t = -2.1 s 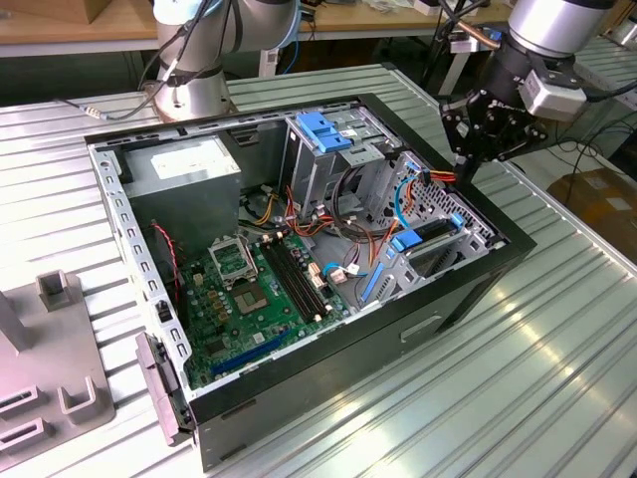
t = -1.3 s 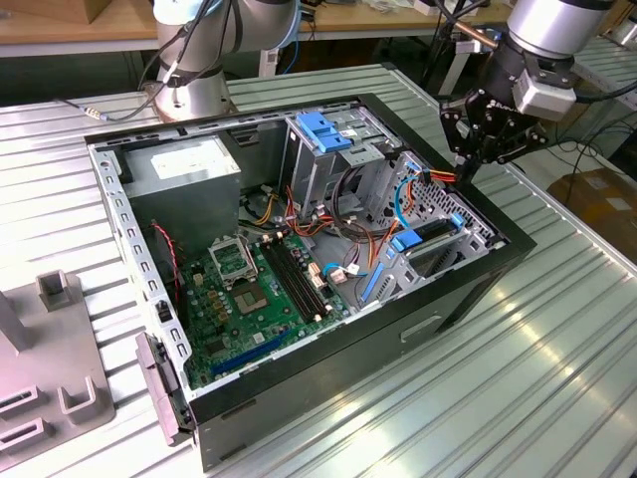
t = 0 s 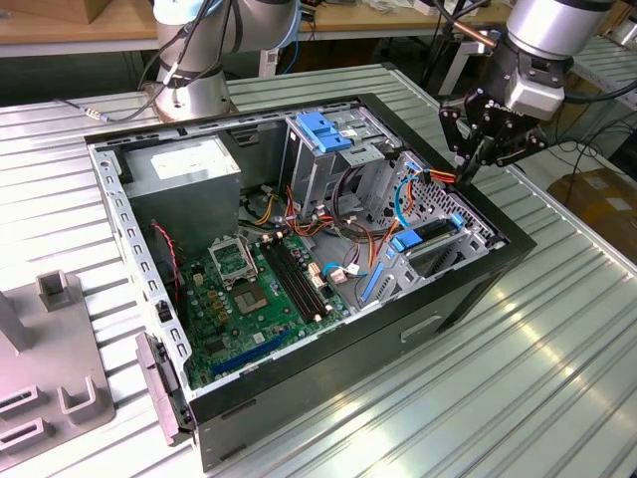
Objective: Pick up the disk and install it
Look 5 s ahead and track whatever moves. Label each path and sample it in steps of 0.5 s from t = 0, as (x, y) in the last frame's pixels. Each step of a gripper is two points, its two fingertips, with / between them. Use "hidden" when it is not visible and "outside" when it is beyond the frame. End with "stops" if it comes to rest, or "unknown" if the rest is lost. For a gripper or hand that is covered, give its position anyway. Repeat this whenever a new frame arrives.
black power connector with coloured wires: (458, 181) (457, 182) (453, 184) (447, 187) (446, 189) (444, 190) (441, 192) stops
gripper: (460, 175)/(465, 177) (460, 176)/(465, 177) (458, 177)/(463, 179) (449, 180)/(454, 183) (449, 182)/(454, 185) (449, 184)/(454, 186) (445, 186)/(449, 188) stops

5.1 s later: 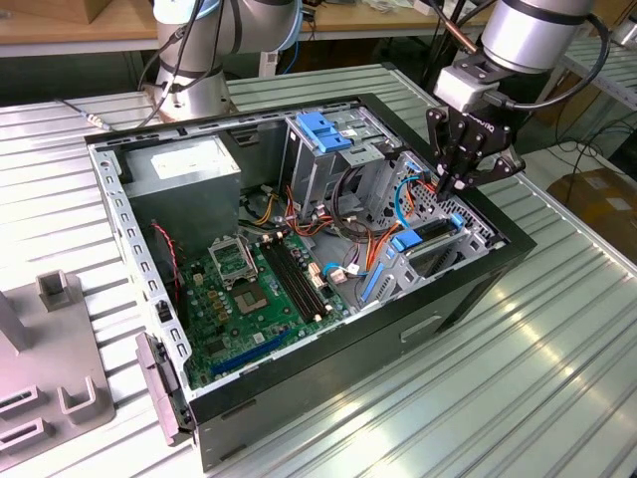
black power connector with coloured wires: (439, 195) (439, 195) (437, 197) (434, 200) (434, 200) (434, 200) (432, 201) (432, 203) (437, 210) stops
gripper: (444, 189)/(448, 193) (444, 189)/(448, 193) (445, 189)/(449, 193) (439, 192)/(443, 196) (439, 192)/(442, 196) (439, 192)/(442, 196) (437, 193)/(441, 196) (438, 195)/(441, 199) (443, 202)/(447, 205) (444, 205)/(447, 209) (443, 208)/(446, 212)

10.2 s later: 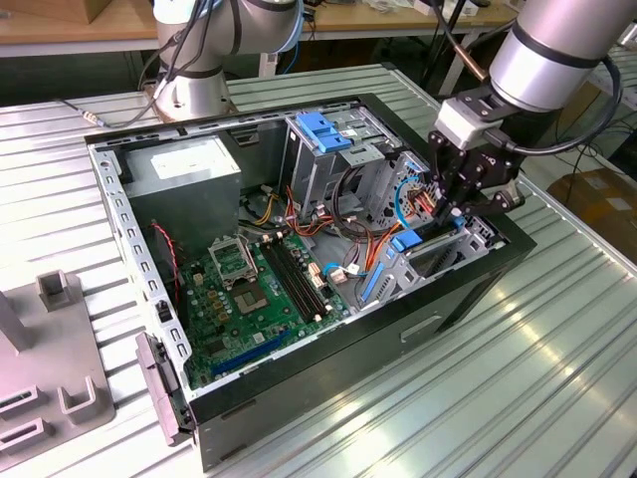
gripper: (442, 212)/(445, 216) (440, 215)/(444, 218) (439, 216)/(443, 220) (440, 210)/(447, 218) (441, 208)/(449, 215) (445, 211)/(445, 211) (445, 211)/(445, 211) (445, 211)/(445, 211) (446, 210)/(446, 211) (448, 207)/(448, 207) (451, 202)/(451, 202)

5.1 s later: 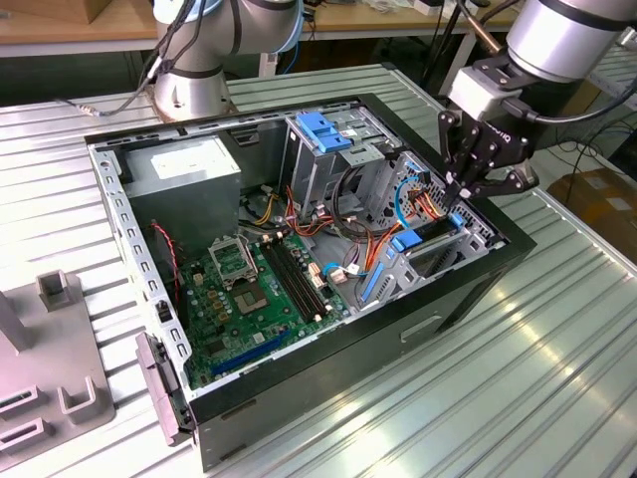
gripper: (452, 200)/(452, 200) (454, 196)/(454, 196) (451, 191)/(451, 192) (446, 186)/(446, 186) (442, 182)/(442, 182) (437, 174)/(437, 174) (433, 167)/(433, 168) (429, 165)/(429, 165) (429, 165)/(429, 166) (424, 160)/(434, 170) (423, 159)/(434, 170)

